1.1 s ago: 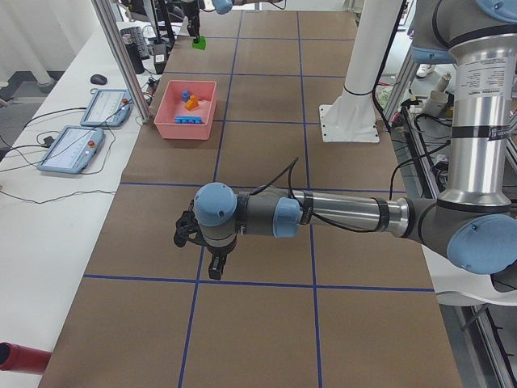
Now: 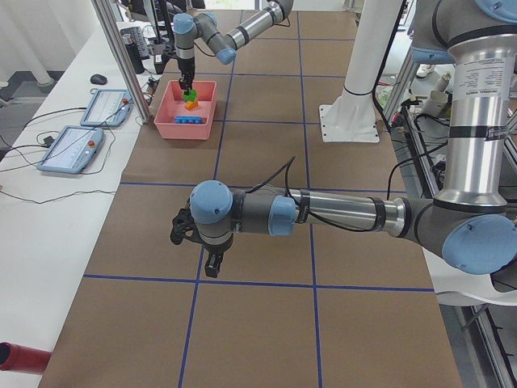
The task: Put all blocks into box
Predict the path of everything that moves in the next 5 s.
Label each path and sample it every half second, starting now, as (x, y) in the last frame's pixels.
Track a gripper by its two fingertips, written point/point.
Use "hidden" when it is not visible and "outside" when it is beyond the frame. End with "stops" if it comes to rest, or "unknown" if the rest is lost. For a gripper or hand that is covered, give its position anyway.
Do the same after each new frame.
green block: (190, 95) (192, 108) (193, 113) stops
robot's left gripper: (216, 269)/(225, 240) (216, 270)/(225, 240) (217, 271)/(225, 241) (216, 272)/(226, 243) (219, 282)/(230, 253) (223, 285)/(235, 257) (225, 286)/(236, 257) stops
robot's right gripper: (187, 94)/(190, 89) (187, 98)/(193, 88) (182, 86)/(188, 76) (185, 56)/(189, 46) (197, 25)/(199, 17) (226, 9)/(225, 1) (259, 8)/(259, 1) (270, 8)/(270, 1) stops

